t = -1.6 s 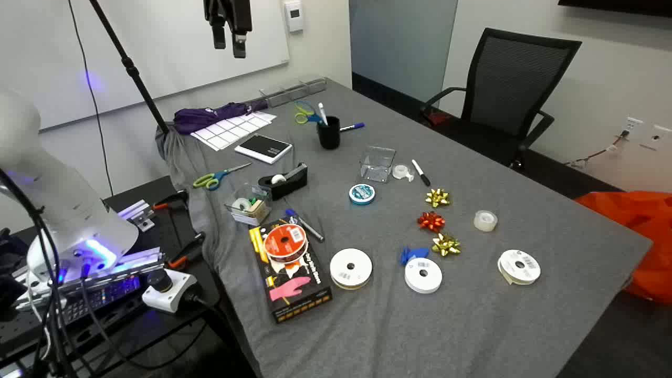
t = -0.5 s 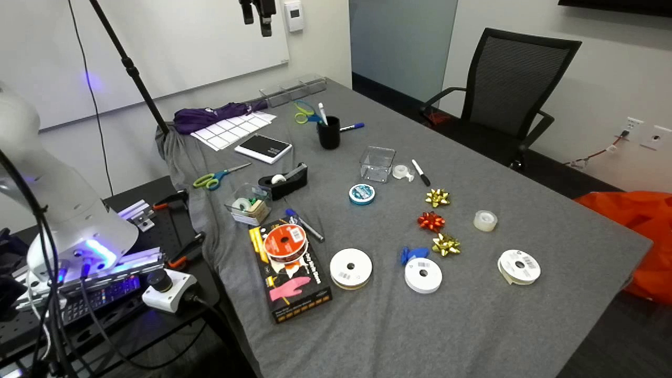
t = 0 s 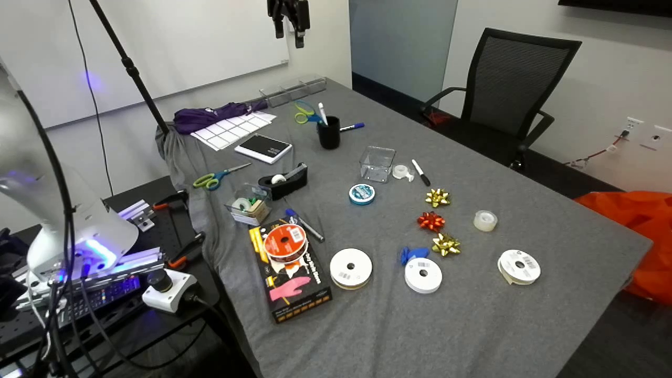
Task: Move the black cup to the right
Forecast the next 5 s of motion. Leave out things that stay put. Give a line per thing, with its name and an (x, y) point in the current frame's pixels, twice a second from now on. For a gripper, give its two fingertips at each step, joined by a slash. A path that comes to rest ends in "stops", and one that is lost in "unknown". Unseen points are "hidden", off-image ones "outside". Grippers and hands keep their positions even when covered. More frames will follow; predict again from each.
gripper: (301, 46)/(282, 38) (326, 53)/(307, 46) (334, 57)/(317, 50) (340, 68)/(323, 60) (342, 88)/(329, 80) (340, 103)/(328, 97) (350, 107)/(336, 101) (349, 107)/(336, 101) (351, 109)/(338, 101) (345, 121)/(331, 111) (342, 129)/(328, 119)

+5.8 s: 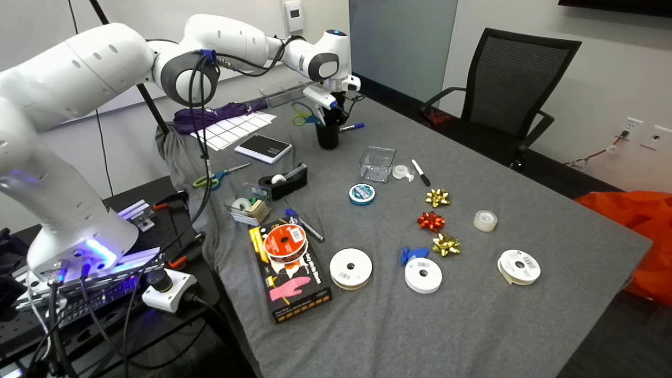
gripper: (337, 132)/(333, 129) (339, 132)/(335, 130) (338, 133)/(335, 131) (338, 130)/(335, 129) (339, 128)/(336, 126) (342, 139)/(339, 137) (343, 143)/(338, 140) (347, 144)/(335, 137) (346, 143)/(338, 136) stops

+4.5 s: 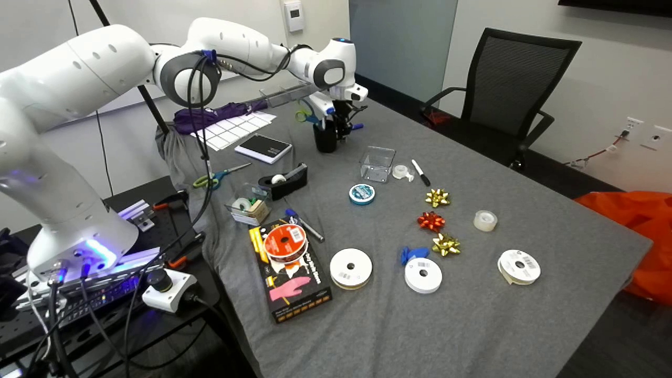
black cup: (326, 136) (326, 136) (328, 137) (331, 137) (334, 138) (336, 153) (328, 164) (324, 169) (328, 177) (329, 188) (329, 195)
green and blue scissors: (311, 118) (311, 118) (312, 118) (314, 118) (315, 118) (317, 134) (307, 146) (299, 151) (304, 159) (305, 173) (304, 181)
white marker: (323, 124) (323, 124) (326, 124) (328, 123) (331, 123) (332, 137) (323, 147) (317, 153) (321, 160) (321, 170) (322, 178)
gripper: (343, 142)/(341, 140) (343, 142)/(341, 140) (343, 139)/(340, 138) (345, 138)/(342, 137) (349, 140)/(346, 139) (352, 153)/(348, 152) (338, 165)/(334, 164) (334, 168)/(329, 168) (336, 174)/(331, 174) (336, 185)/(331, 185) (335, 190)/(328, 191)

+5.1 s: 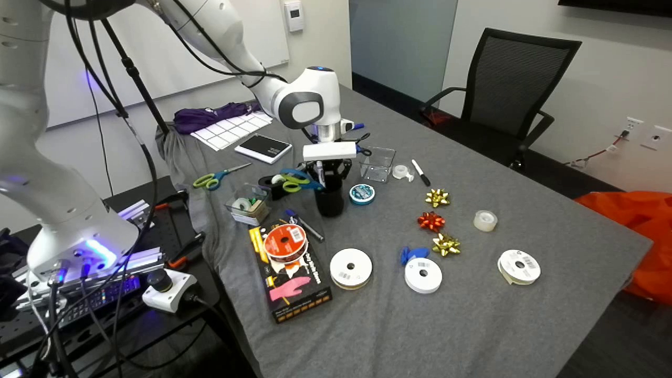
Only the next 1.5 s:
gripper: (337, 190)/(326, 191) (344, 184)/(320, 186) (342, 162)/(316, 162) (339, 141)/(313, 140)

